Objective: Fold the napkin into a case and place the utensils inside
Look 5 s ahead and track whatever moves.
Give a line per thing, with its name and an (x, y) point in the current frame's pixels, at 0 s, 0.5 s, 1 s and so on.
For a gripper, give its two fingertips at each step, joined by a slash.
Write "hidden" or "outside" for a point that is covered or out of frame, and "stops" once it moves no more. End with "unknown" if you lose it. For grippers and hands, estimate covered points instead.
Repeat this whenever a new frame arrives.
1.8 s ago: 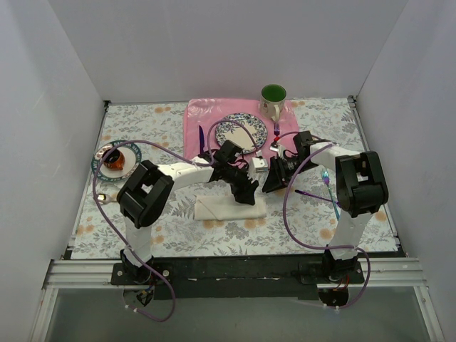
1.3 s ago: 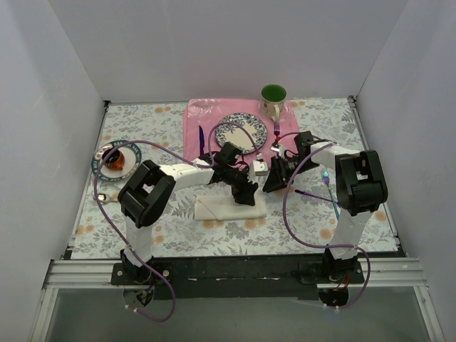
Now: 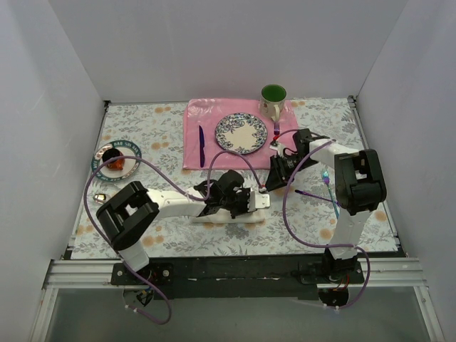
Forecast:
robot's left gripper: (253, 209)/(253, 211) (253, 208)/(253, 210) (251, 217)/(251, 219) (250, 218)/(250, 220) (249, 218)/(249, 220) (247, 215)/(248, 217) (247, 215)/(248, 217) (247, 215)/(247, 217) (244, 212)/(244, 214) (241, 209)/(242, 211) (241, 207)/(242, 207)
robot's right gripper: (264, 190)/(266, 190) (254, 194)/(256, 194) (255, 202)/(257, 201) (252, 195)/(254, 194) (249, 198)/(252, 197) (250, 202)/(253, 200) (249, 200)/(251, 198) stops

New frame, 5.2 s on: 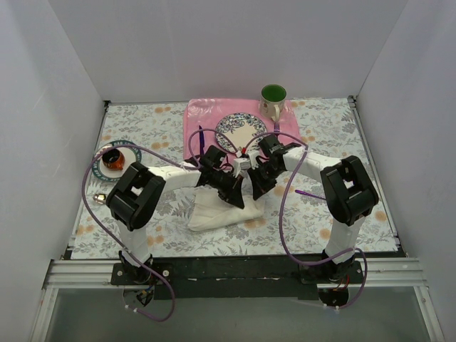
robot's left gripper: (243, 206)/(244, 207) (239, 205)/(240, 206) (238, 207)/(241, 207) (233, 212)/(239, 220) (230, 224)/(231, 239) (234, 231)/(233, 245) (233, 235)/(233, 237) (240, 216)/(241, 217) (231, 213)/(232, 214) (232, 208)/(233, 208) (232, 206)/(236, 206)

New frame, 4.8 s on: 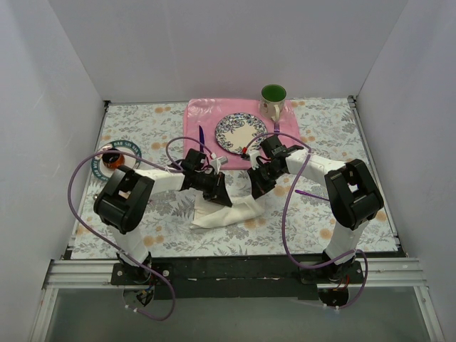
white cloth napkin: (225, 211) (229, 219) stops
robot's left gripper: (231, 205)/(232, 205) (240, 212)/(246, 219) (238, 210)/(241, 240) (252, 224)/(251, 249) (248, 236)/(247, 248) (247, 239)/(247, 241) (248, 228)/(249, 233) (249, 237)/(250, 247) (250, 239)/(250, 241) (248, 234)/(248, 236) (246, 234)/(247, 245)

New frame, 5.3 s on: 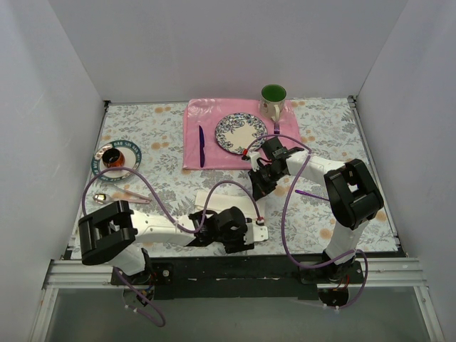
white cloth napkin: (229, 217) (229, 217) (229, 215) (228, 213) (227, 211) (227, 209) (227, 209) (229, 208) (229, 208) (229, 208) (231, 205)
robot's left gripper: (244, 235)/(245, 247) (245, 237)/(246, 242) (245, 236)/(245, 238) (244, 214)/(245, 215) (238, 208)/(239, 208) (238, 208)/(239, 208) (239, 208)/(240, 208) (240, 207)/(241, 207) (241, 207)/(242, 207) (241, 206)/(242, 206) (247, 201)/(248, 200)

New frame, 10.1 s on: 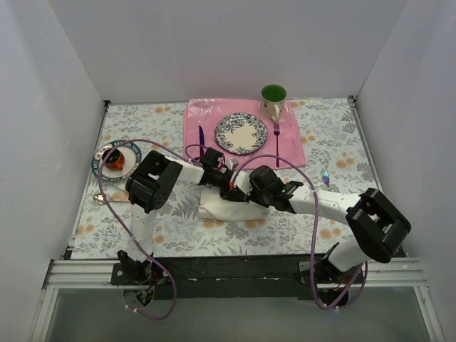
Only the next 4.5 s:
robot's left gripper: (247, 202)/(248, 201) (247, 201)/(248, 200) (243, 187)/(247, 183) (213, 183)/(217, 185) (238, 207)/(239, 219) (243, 206)/(243, 217) (242, 209)/(242, 216) (243, 204)/(243, 205) (244, 197)/(244, 199) (241, 203)/(241, 204)

